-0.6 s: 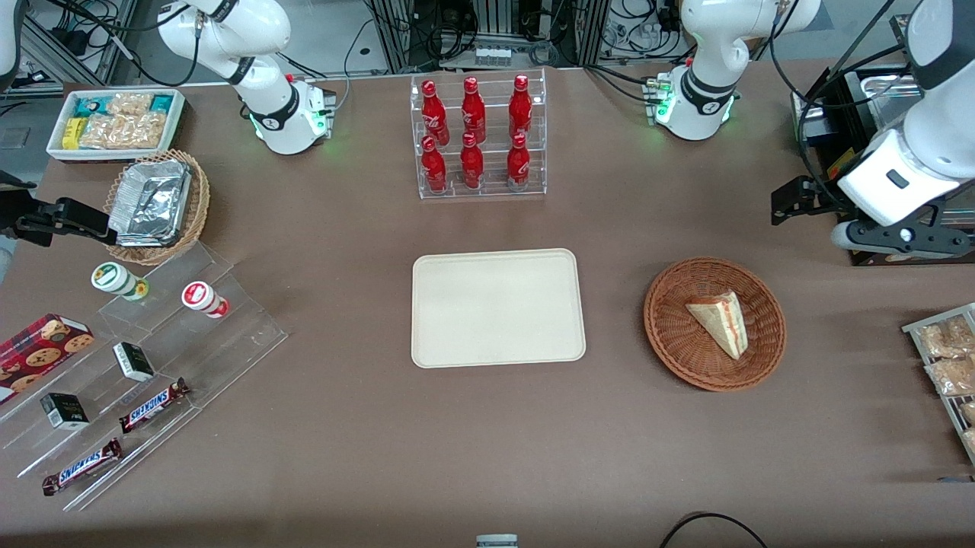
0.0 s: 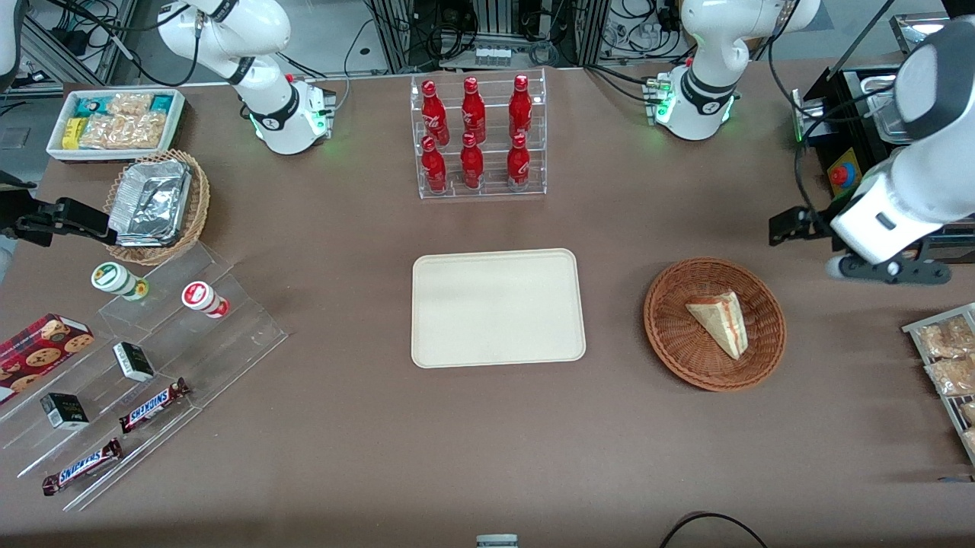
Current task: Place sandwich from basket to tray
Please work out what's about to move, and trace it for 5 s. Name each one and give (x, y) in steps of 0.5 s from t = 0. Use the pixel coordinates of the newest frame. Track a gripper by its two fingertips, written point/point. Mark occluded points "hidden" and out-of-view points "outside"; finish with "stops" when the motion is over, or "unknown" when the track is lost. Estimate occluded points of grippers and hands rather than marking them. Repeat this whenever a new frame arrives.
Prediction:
triangular sandwich: (721, 323) (721, 323) (721, 323) (721, 323) (721, 323) (721, 323) (721, 323) (720, 316) (687, 305) (598, 307) (525, 308)
gripper: (773, 242)/(830, 245) (742, 271)/(792, 272) (723, 292)/(768, 287) (718, 301)/(754, 282) (715, 309)/(745, 284) (709, 318)/(738, 294) (709, 316)/(726, 302) (723, 306)/(731, 300) (685, 286)/(692, 282) (590, 286)/(598, 284) (516, 288)/(522, 286)

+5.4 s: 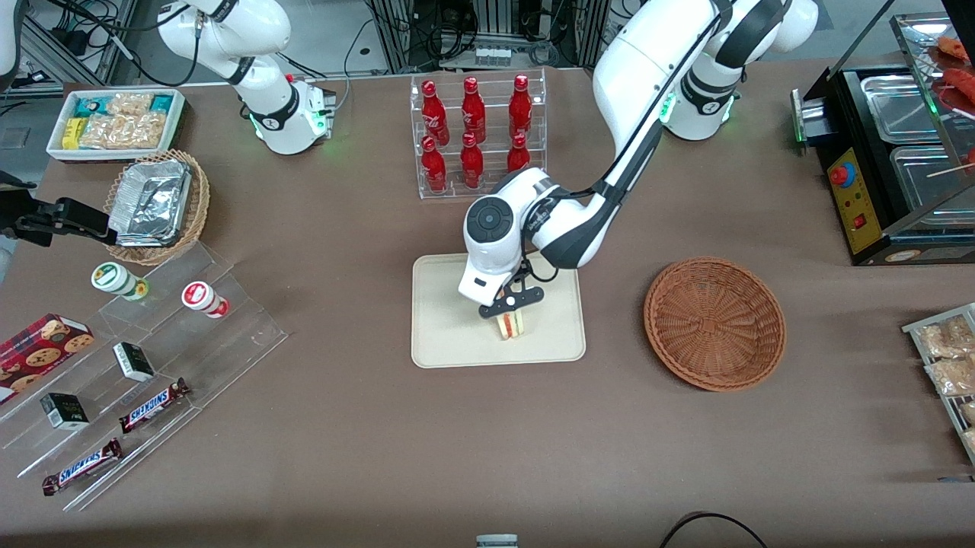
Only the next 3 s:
gripper: (500, 290)/(506, 288) (500, 296)/(506, 293) (487, 301)/(512, 291) (504, 297)/(547, 284) (595, 303)/(643, 290) (692, 293)/(746, 286) (754, 261)/(810, 259)

